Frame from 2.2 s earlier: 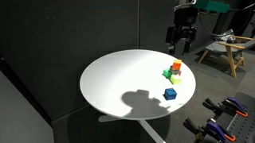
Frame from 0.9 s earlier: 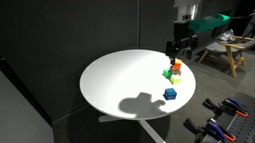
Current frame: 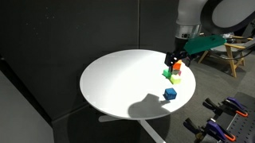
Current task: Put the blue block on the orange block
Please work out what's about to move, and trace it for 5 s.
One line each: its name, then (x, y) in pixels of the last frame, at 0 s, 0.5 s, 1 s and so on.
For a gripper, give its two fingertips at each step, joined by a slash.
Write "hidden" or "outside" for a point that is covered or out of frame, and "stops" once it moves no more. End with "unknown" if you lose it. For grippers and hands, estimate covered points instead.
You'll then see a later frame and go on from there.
gripper: (187, 66)/(172, 70) (186, 69)/(171, 72) (184, 76)/(171, 79) (182, 81)/(169, 84) (176, 82)/(165, 86) (176, 84)/(163, 88) (177, 87)/(165, 91) (178, 88)/(165, 91) (178, 89)/(165, 93) (179, 90)/(166, 94) (176, 93)/(168, 95)

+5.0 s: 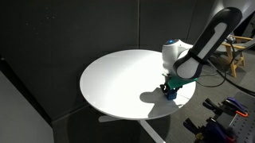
blue block: (171, 94) (171, 92) (170, 86) (170, 76) (172, 66) (174, 59) (175, 54) (173, 54) stops
gripper: (176, 93)/(168, 95) (175, 92)/(168, 95) (175, 83)/(168, 87) (175, 73)/(168, 77) (178, 64)/(171, 67) (178, 55)/(173, 59) (179, 52)/(174, 56) (177, 52)/(174, 56) stops

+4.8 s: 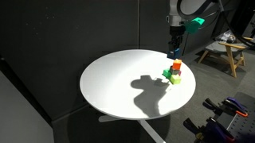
blue block: (173, 54) (175, 50) (176, 48) (178, 47) (179, 47) (179, 49) (178, 51) (177, 52) stops
gripper: (177, 52)/(174, 55) (178, 48)/(175, 52) (180, 46)/(177, 49) (181, 45)/(178, 48) (183, 46)/(180, 49) (182, 47)/(179, 50) (181, 49)/(178, 52) (180, 50)/(177, 54) (179, 50)/(177, 54) stops

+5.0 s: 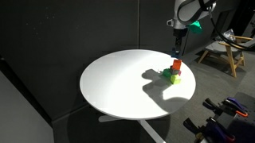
gripper: (178, 51)/(177, 54) (178, 53)/(178, 57) (179, 54)/(178, 57) (179, 54)/(179, 58) (179, 55)/(179, 58) (179, 54)/(179, 59) (179, 52)/(179, 58) (181, 47)/(180, 53) (189, 40)/(185, 46) (196, 37)/(191, 43) (202, 39)/(197, 44)

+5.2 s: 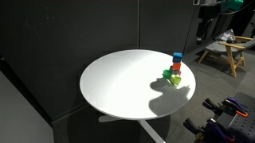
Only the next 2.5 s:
gripper: (204, 40)/(199, 45) (209, 40)/(204, 45) (212, 40)/(206, 45) (217, 43)/(210, 48) stops

